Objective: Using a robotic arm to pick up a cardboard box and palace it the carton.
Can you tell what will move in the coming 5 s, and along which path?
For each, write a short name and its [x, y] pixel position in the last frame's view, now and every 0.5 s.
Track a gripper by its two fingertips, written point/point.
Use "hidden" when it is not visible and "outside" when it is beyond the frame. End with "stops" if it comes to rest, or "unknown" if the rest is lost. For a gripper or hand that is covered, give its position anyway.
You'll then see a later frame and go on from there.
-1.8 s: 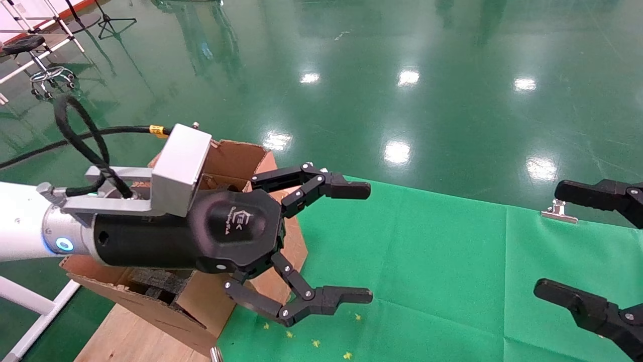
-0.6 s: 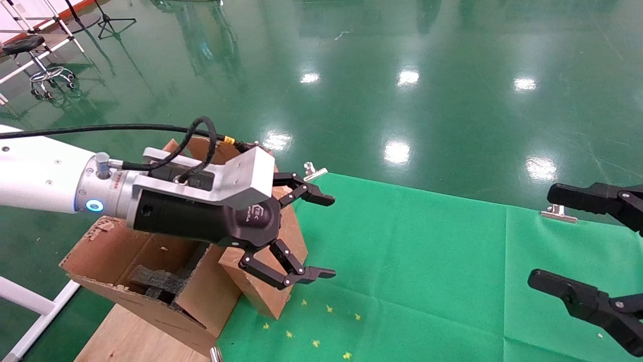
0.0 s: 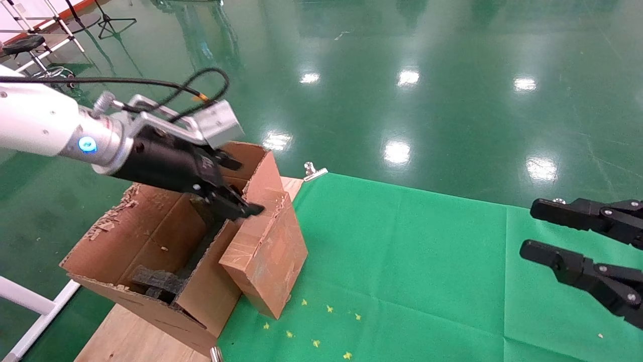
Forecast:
small brown cardboard box: [264, 253] [264, 253] [264, 253] [264, 253] [264, 246] [262, 210] [211, 136] [147, 148] [137, 203] [153, 227] [157, 234]
left gripper: [242, 166]/[263, 209] [253, 193]/[276, 225] [260, 213]/[285, 236] [264, 215]/[285, 234] [266, 210]/[284, 224] [260, 171]/[277, 188] [201, 97]/[222, 112] [137, 116]/[158, 126] [128, 174]/[146, 181] [147, 203]/[165, 211] [153, 209]/[171, 219]
right gripper: [532, 208]/[520, 248] [530, 218]/[524, 237] [529, 223]/[525, 230] [531, 214]/[523, 241] [534, 205]/[522, 255] [548, 195]/[529, 276] [555, 190]/[534, 286] stops

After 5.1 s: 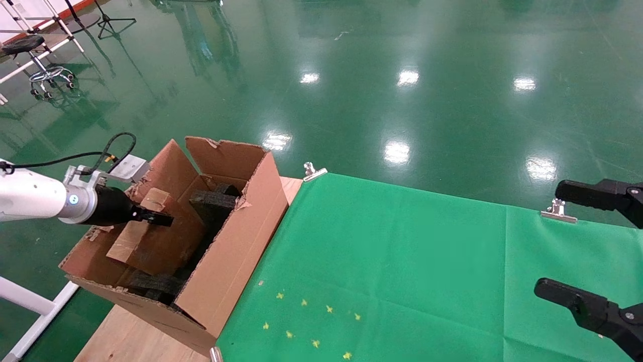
small brown cardboard box: [158, 235] [169, 230] [192, 263] [192, 263] [192, 263] [192, 263] [192, 263] [192, 263] hidden hidden hidden
left gripper: [155, 210]/[173, 220] [147, 201]/[172, 220] [148, 189]/[175, 204] [150, 160]/[181, 180] [178, 145]/[210, 171] [244, 155]/[269, 189] [298, 167]/[316, 224] [352, 179]/[362, 258] [362, 186]/[368, 282] [370, 191]/[372, 300] [370, 190]/[372, 297]

